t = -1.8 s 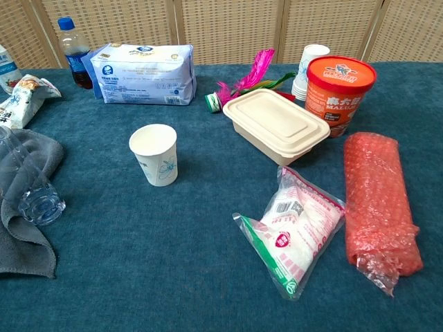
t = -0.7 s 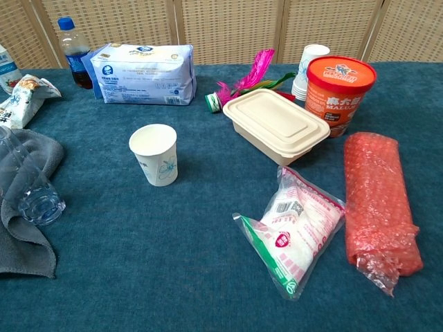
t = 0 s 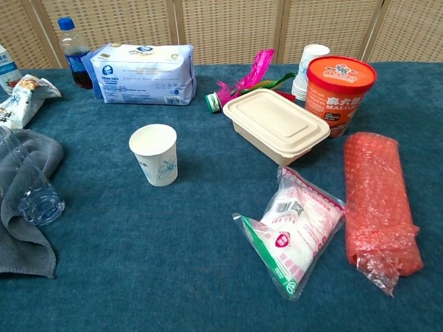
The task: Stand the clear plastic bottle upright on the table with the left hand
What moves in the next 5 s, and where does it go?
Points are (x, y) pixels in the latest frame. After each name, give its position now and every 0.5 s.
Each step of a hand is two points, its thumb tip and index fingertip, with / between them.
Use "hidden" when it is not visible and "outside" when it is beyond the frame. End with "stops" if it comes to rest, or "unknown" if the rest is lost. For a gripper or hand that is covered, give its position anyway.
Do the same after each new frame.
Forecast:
clear plastic bottle: (24, 179) (24, 179) (24, 179) (24, 177) (21, 164) (11, 119) (27, 87) (45, 77) (61, 77) (77, 82) (92, 87)
left robot hand: outside (0, 154)/(10, 117) (6, 166)/(33, 124) (15, 173)/(50, 133) (23, 159)/(50, 137) (16, 119)/(44, 100) (38, 98)/(66, 83) (60, 93)/(86, 74) (74, 98)/(101, 72) (86, 103)/(116, 76) (97, 107)/(129, 81)

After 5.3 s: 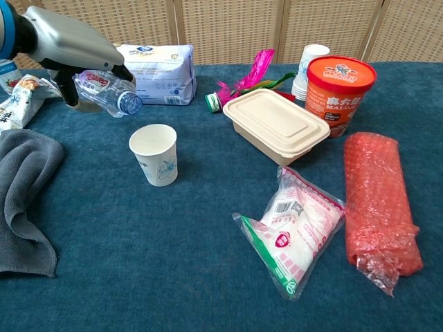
clear plastic bottle: (100, 88) (106, 87) (107, 87) (93, 95) (84, 93) (82, 89) (68, 101) (42, 107) (64, 104) (83, 102) (95, 104)
left robot hand: (102, 108)/(135, 83) (106, 104)/(142, 84) (105, 104)/(143, 84) (102, 116)/(133, 89) (100, 106)/(125, 79) (101, 91)/(126, 76) (82, 96)/(112, 80) (53, 102)/(82, 82) (75, 99)/(98, 80) (95, 98)/(113, 78) (107, 98)/(123, 80)

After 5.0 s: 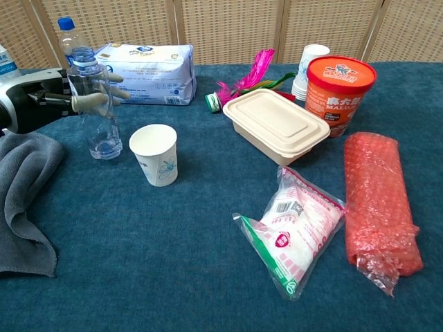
clear plastic bottle: (95, 104) (99, 111) (98, 113) (96, 114) stops
left robot hand: (107, 98)/(123, 80) (108, 106)/(126, 86) (106, 108)/(124, 87) (102, 105)/(119, 86) (104, 105)/(118, 83) (104, 106)/(116, 81) (100, 105)/(114, 82) (93, 99)/(109, 80) (71, 83)/(92, 65) (29, 56)/(58, 41) outside

